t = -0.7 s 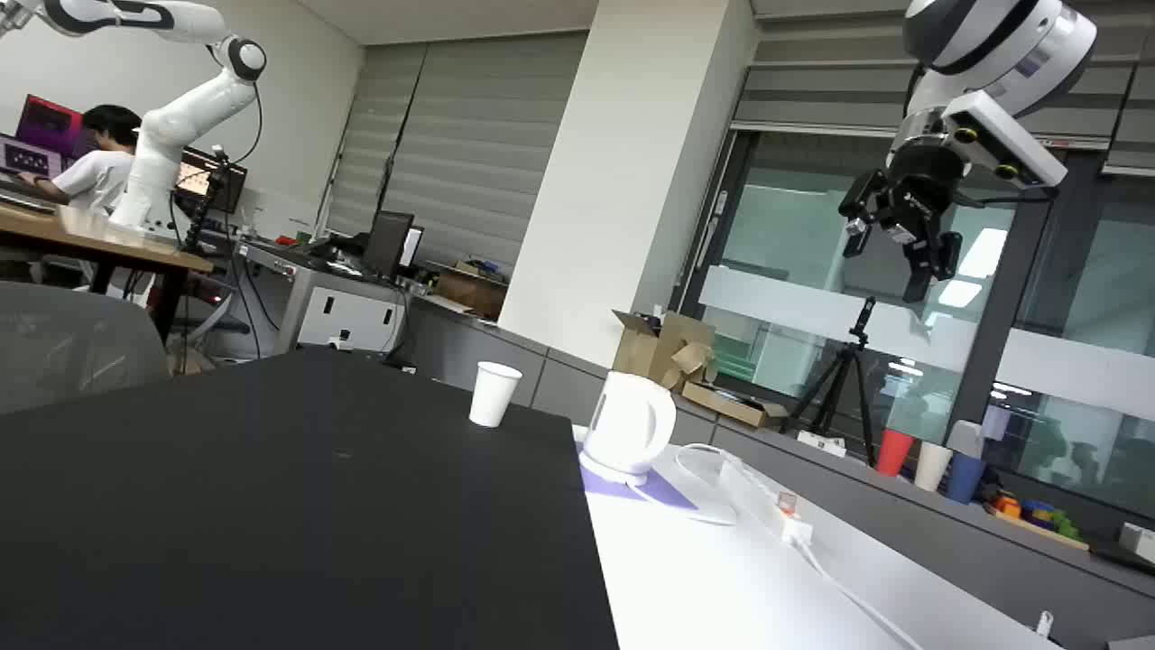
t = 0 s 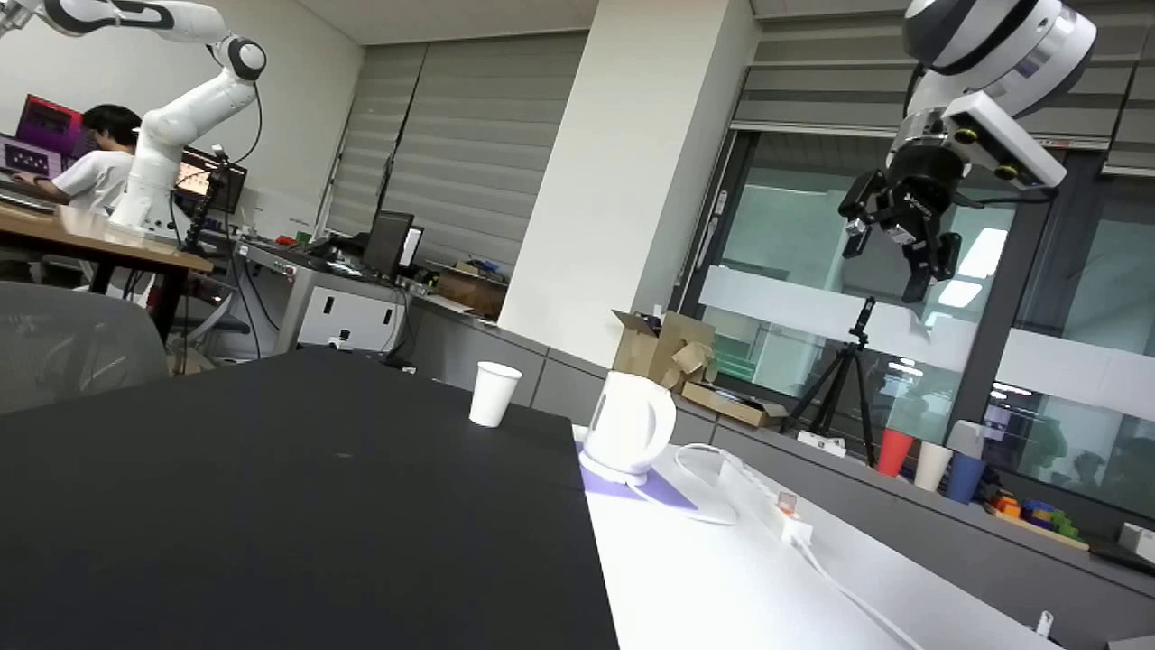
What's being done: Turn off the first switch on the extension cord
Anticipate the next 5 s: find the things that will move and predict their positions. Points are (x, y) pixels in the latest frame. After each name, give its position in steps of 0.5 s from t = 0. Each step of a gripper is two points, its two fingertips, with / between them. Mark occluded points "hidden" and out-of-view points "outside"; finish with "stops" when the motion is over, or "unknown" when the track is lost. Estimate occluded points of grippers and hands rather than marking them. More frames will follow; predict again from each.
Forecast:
gripper: (908, 300)/(854, 259) (842, 351)/(808, 329) (801, 412)/(793, 408) (829, 445)/(828, 444) (832, 448)/(832, 448) (830, 452)/(830, 452) (814, 483)/(813, 483) (801, 494)/(800, 493) (796, 500)/(796, 500) stops

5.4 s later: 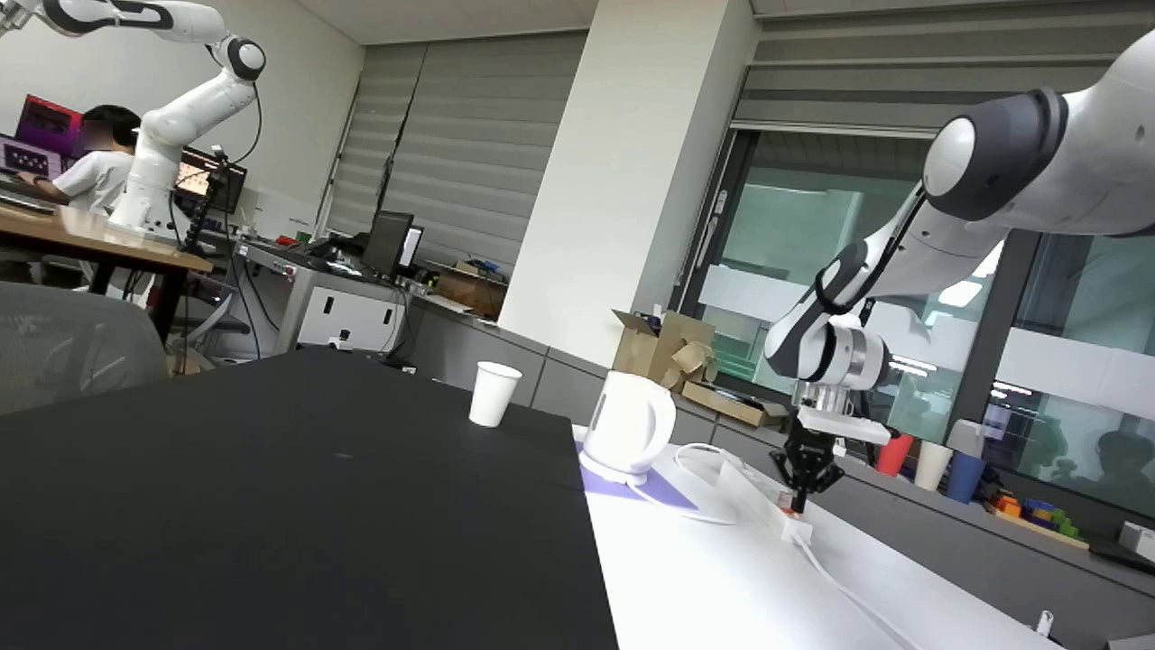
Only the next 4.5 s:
gripper: (799, 509)/(798, 509) (800, 510)/(799, 510) (798, 514)/(797, 513) (792, 512)/(792, 512) (791, 512)/(791, 512) (788, 510)/(788, 510) (783, 507)/(783, 507) (787, 463)/(786, 463) (777, 438)/(776, 438) (778, 412)/(777, 412)

